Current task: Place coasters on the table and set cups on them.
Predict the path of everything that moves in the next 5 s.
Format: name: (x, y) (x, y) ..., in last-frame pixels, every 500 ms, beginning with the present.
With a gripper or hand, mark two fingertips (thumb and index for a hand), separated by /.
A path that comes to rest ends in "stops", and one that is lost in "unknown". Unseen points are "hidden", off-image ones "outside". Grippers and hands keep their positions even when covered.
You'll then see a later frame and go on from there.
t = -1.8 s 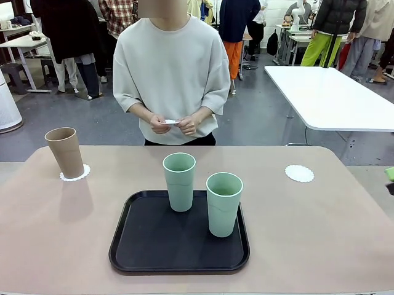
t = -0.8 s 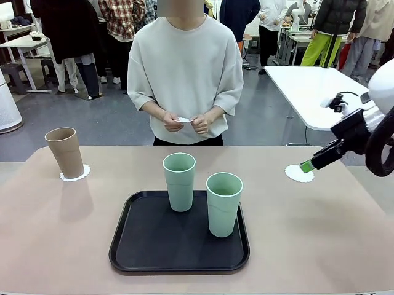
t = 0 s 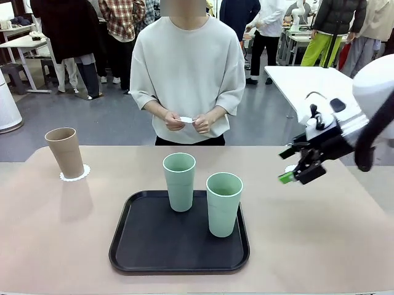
robot's right gripper: (284, 157)/(283, 179) (258, 178)/(259, 198) (258, 177)/(260, 198) (253, 180)/(257, 201) (245, 190)/(249, 210) (237, 192)/(241, 214) (235, 194)/(239, 215) (229, 197)/(234, 219) (221, 199)/(227, 220) (216, 197)/(222, 218) (215, 203)/(221, 224)

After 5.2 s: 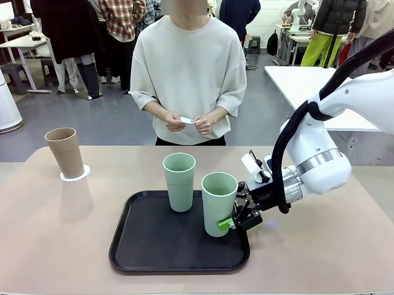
light green cup: (219, 203) (218, 203) (233, 171) (249, 138) (273, 128) (303, 132) (328, 134) (336, 132) (336, 134) (326, 141) (321, 143)
robot's right gripper: (214, 205)/(220, 226) (211, 211)/(213, 219) (213, 200)/(218, 219) (239, 142)/(240, 157) (248, 131)/(248, 146) (267, 127)/(269, 141) (321, 139)/(328, 153) (329, 134)/(336, 149) (328, 136)/(334, 150) (317, 144)/(323, 157) (312, 146)/(318, 158)

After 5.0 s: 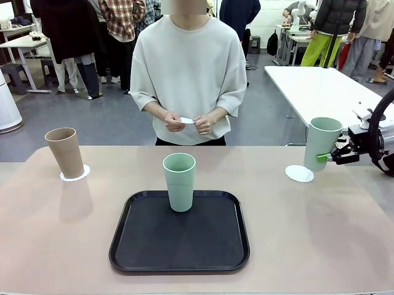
light green cup: (321, 143) (319, 144) (318, 144) (315, 146) (313, 149) (310, 152) stops
robot's right gripper: (312, 146)/(318, 158) (311, 147)/(316, 159) (308, 146)/(314, 158) (305, 149)/(311, 161) (300, 154)/(306, 166) (299, 153)/(305, 164) (299, 156)/(305, 166) (299, 157)/(308, 169) (303, 160)/(312, 172) (320, 160)/(326, 171) (347, 150)/(360, 163)

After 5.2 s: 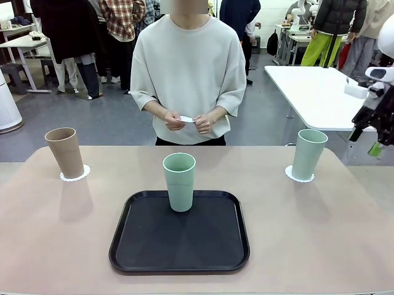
robot's right gripper: (354, 140)/(372, 154) (344, 121)/(366, 137) (342, 120)/(363, 137) (342, 120)/(364, 137) (341, 120)/(363, 137) (349, 119)/(356, 139) (349, 119)/(356, 139) (350, 120)/(354, 140) (355, 123)/(349, 140) (389, 154)/(359, 157) (352, 150)/(328, 143)

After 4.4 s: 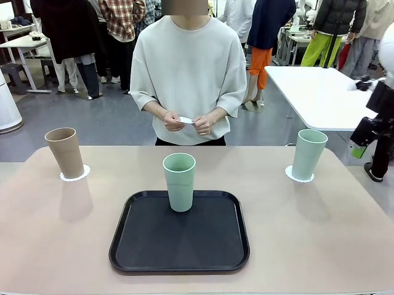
white scalloped coaster: (185, 120) (185, 120) (185, 119) (184, 126) (184, 145) (185, 162) (185, 166) stops
hand on the left: (180, 119)/(185, 124) (180, 119)/(185, 124) (180, 119)/(185, 124) (178, 121)/(183, 126) (178, 127)/(180, 130) (175, 127)/(177, 130) (177, 124)/(177, 131) (177, 123)/(174, 132) (173, 123)/(170, 133) (178, 122)/(177, 132) (188, 120)/(187, 131)
hand on the right: (192, 120)/(193, 125) (192, 120)/(193, 124) (193, 120)/(193, 124) (191, 126)/(188, 130) (193, 144)/(190, 149) (192, 155)/(196, 163) (179, 136)/(178, 147) (168, 122)/(163, 135) (164, 122)/(159, 136) (169, 121)/(164, 134) (179, 119)/(173, 131)
robot's right gripper: (384, 149)/(357, 155) (367, 151)/(340, 149) (313, 144)/(306, 119) (342, 132)/(364, 97) (369, 164)/(381, 129) (378, 167)/(391, 133) stops

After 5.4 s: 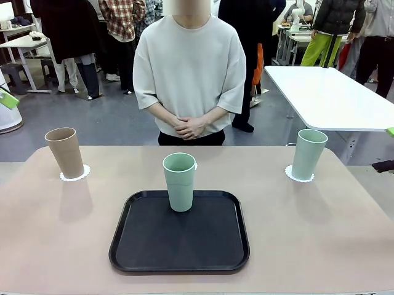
hand on the left: (188, 120)/(190, 130) (205, 120)/(208, 130) (211, 121)/(214, 129) (212, 121)/(214, 130) (211, 121)/(214, 130) (210, 122)/(213, 129) (210, 122)/(212, 129) (209, 122)/(212, 130) (207, 124)/(211, 133) stops
hand on the right: (179, 119)/(174, 129) (172, 112)/(168, 119) (173, 111)/(169, 118) (172, 111)/(168, 118) (172, 111)/(168, 118) (174, 112)/(171, 118) (175, 112)/(172, 118) (177, 111)/(172, 119) stops
robot's left gripper: (16, 106)/(13, 101) (80, 135)/(77, 115) (111, 161)/(111, 143) (112, 155)/(112, 136) (135, 175)/(144, 152) (127, 182)/(140, 162) (148, 185)/(154, 165) (152, 196)/(158, 176) (162, 195)/(167, 176) (162, 195)/(167, 176) (161, 188)/(165, 169)

